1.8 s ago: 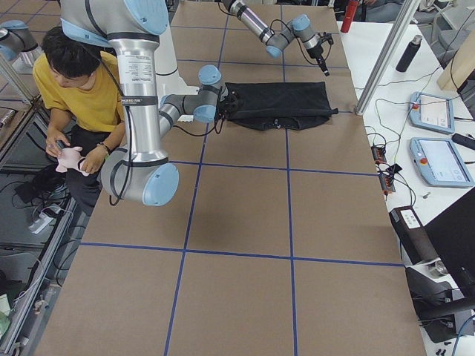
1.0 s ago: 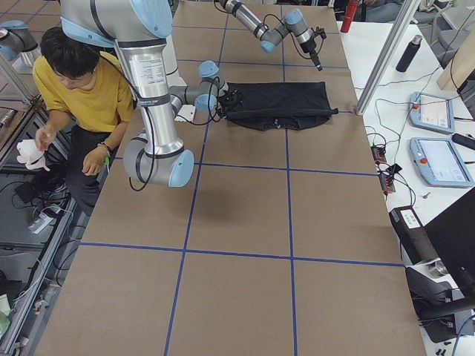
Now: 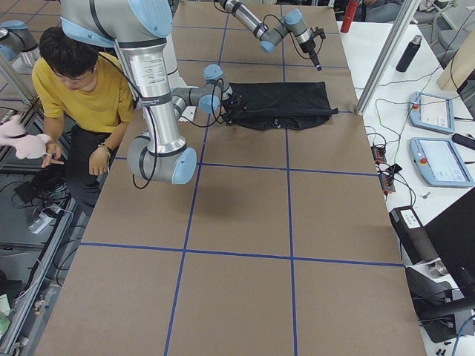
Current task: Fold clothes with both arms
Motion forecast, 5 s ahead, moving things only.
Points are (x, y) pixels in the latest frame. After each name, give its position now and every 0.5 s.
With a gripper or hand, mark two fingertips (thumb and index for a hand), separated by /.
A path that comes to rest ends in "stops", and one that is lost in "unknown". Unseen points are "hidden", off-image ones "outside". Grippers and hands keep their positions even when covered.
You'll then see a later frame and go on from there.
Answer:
pink plush toy: (22, 139) (48, 151) (67, 165) (72, 185) (73, 185) (73, 185) (55, 183) (37, 181) (31, 189) (35, 203) (62, 182)
hand on the left: (56, 157)/(63, 163) (59, 157)/(59, 162) (63, 158)/(58, 165) (71, 162)/(64, 173) (68, 167)/(61, 177) (64, 171)/(58, 180) (62, 172)/(57, 182) (60, 174)/(55, 183) (52, 176)/(47, 185) (40, 176)/(33, 187) (51, 163)/(44, 171)
robot's left gripper: (316, 65)/(318, 71) (316, 65)/(317, 71) (315, 65)/(317, 71) (315, 65)/(317, 71) (313, 63)/(315, 69) (298, 58)/(301, 61) (259, 61)/(264, 59) (227, 77)/(233, 76) (213, 85)/(218, 86) stops
robot's right gripper: (244, 113)/(233, 124) (243, 115)/(234, 124) (243, 116)/(235, 123) (240, 118)/(239, 119) (240, 115)/(240, 116) (237, 112)/(237, 112) (232, 113)/(232, 114) stops

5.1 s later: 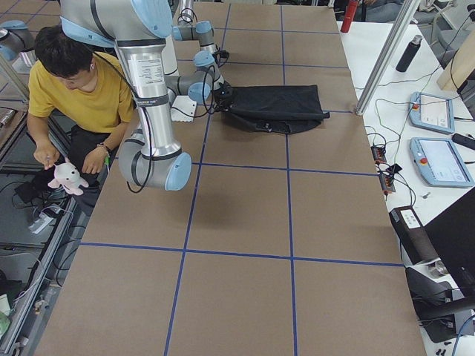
black garment: (274, 108) (274, 108) (274, 109) (274, 111) (278, 110) (281, 109) (283, 110) stops
pink plush toy: (68, 177) (77, 166) (83, 165) (87, 170) (87, 174) (82, 178) (75, 182) (67, 186) (68, 183) (73, 178) hidden
hand on the left: (53, 160)/(47, 168) (73, 152)/(70, 162) (79, 151)/(77, 160) (77, 153)/(75, 161) (76, 154)/(74, 162) (73, 157)/(70, 165) (66, 160)/(62, 168) (59, 164)/(55, 172) (47, 170)/(41, 178) (42, 173)/(35, 182) (50, 169)/(44, 180)
hand on the right: (85, 162)/(83, 171) (83, 156)/(82, 165) (81, 155)/(80, 163) (80, 157)/(78, 163) (79, 158)/(77, 164) (80, 159)/(78, 165) (82, 160)/(81, 167) (84, 161)/(83, 170) (86, 161)/(85, 170) (87, 161)/(85, 170) outside
robot's left gripper: (214, 88)/(217, 89) (215, 89)/(215, 89) (213, 77)/(213, 77) (234, 64)/(235, 64) (262, 66)/(262, 66) (291, 71)/(291, 71) (306, 69)/(311, 70) (307, 63)/(313, 65) (303, 41)/(302, 47) (293, 7)/(287, 14) outside/(277, 2)
robot's right gripper: (230, 112)/(230, 112) (230, 112)/(230, 112) (224, 109)/(224, 109) (235, 104)/(235, 104) (269, 105)/(269, 105) (301, 114)/(300, 114) (330, 115)/(324, 123) (337, 114)/(330, 127) (337, 147)/(336, 164) (322, 202)/(326, 225) (298, 237)/(302, 263)

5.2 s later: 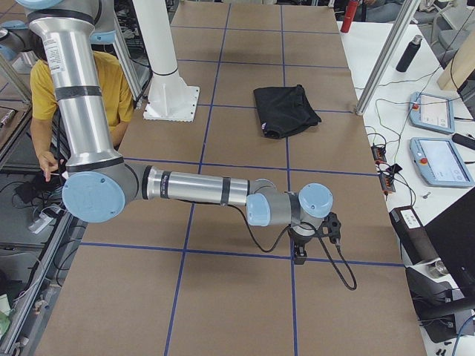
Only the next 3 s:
robot's right gripper: (293, 235)/(296, 260) (281, 220)/(283, 245) (279, 215)/(280, 240) (278, 212)/(280, 237) (270, 217)/(270, 242) (264, 216)/(263, 241) (264, 215)/(264, 240)

